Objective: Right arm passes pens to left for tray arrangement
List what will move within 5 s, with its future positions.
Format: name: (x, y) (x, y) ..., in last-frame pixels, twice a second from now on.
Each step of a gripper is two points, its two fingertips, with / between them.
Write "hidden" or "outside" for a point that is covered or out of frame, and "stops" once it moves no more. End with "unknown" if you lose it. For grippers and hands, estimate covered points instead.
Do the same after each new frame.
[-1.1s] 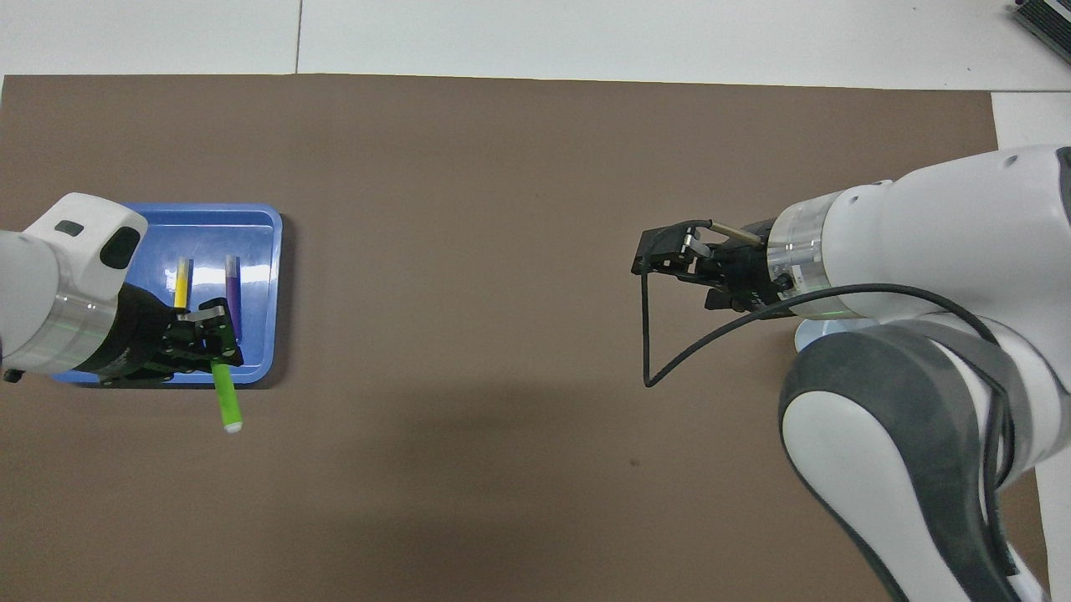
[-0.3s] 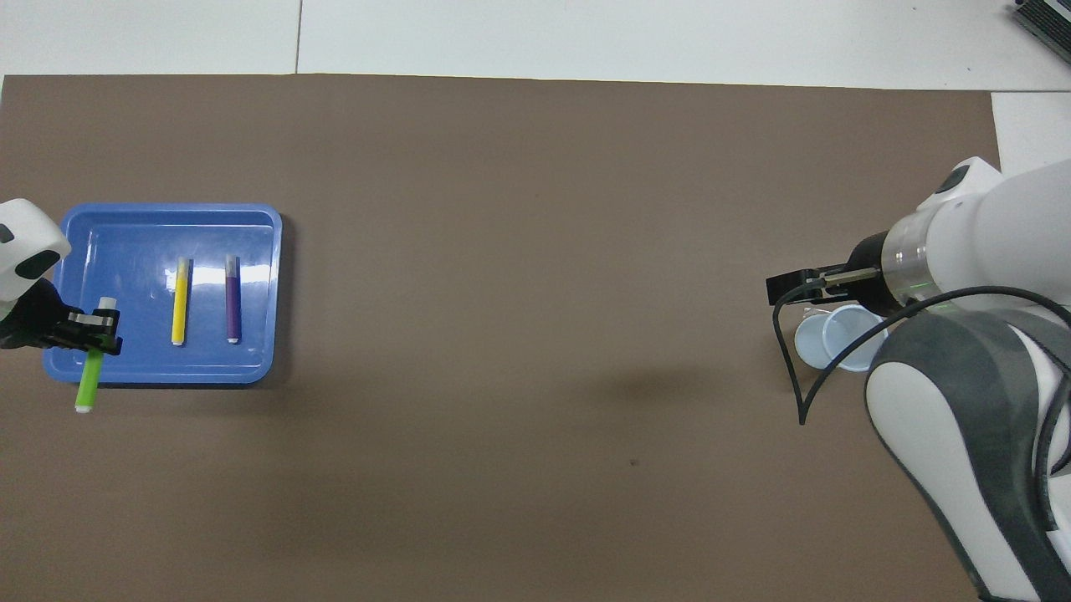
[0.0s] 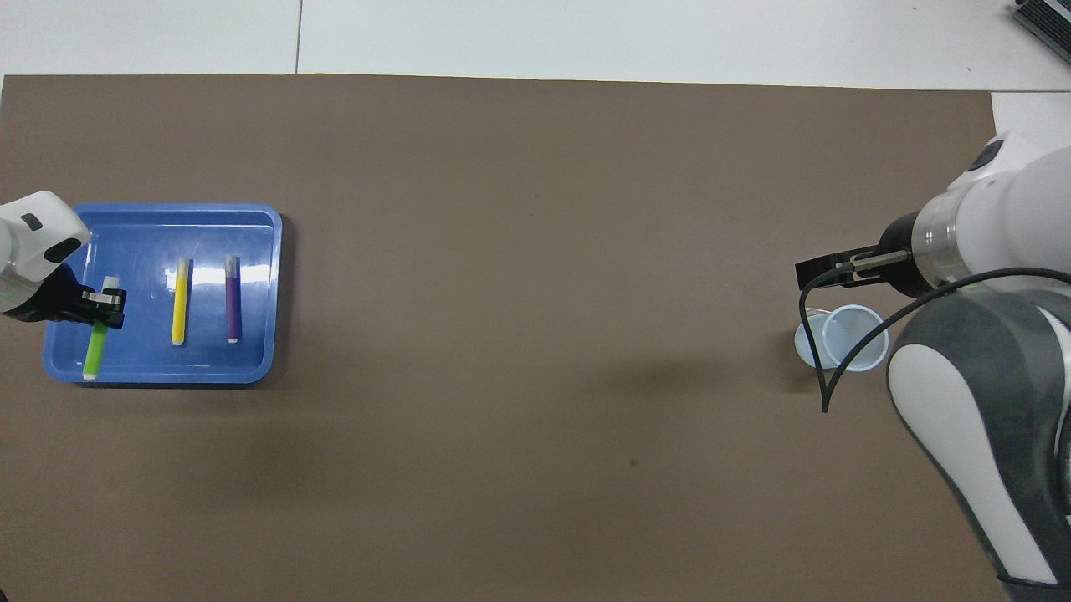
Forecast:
green pen: (100, 328) (113, 315) (127, 303) stops
robot's left gripper: (112, 316)/(98, 316) (130, 302)/(117, 302) (133, 293)/(121, 293) (144, 289)/(105, 287) (153, 284)/(91, 282) (117, 265)/(47, 266) (112, 250)/(33, 264) (87, 254)/outside (53, 274)/outside (92, 265)/outside (148, 276)/(55, 290)
robot's right gripper: (886, 263)/(807, 274) (882, 258)/(805, 269) (886, 264)/(809, 274) (931, 279)/(850, 286) (929, 284)/(848, 291) (974, 280)/(889, 285) stops

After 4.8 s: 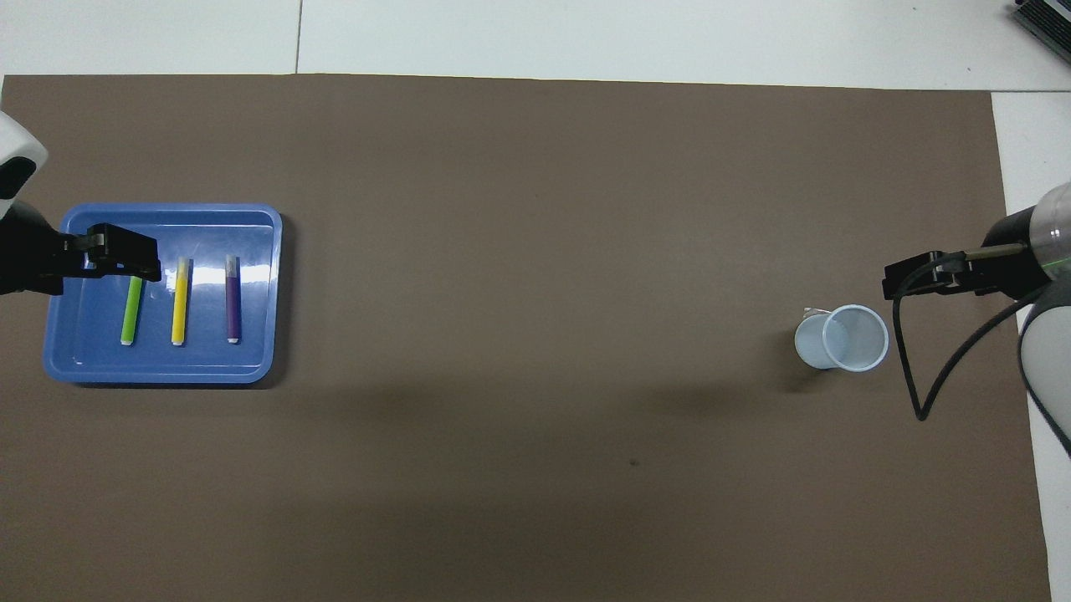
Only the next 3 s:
robot's left gripper: (148, 269)/(55, 282) (125, 280)/(33, 297) (120, 266)/(25, 283) (95, 267)/outside (99, 273)/(3, 281) (108, 273)/(14, 282) (108, 273)/(14, 281)

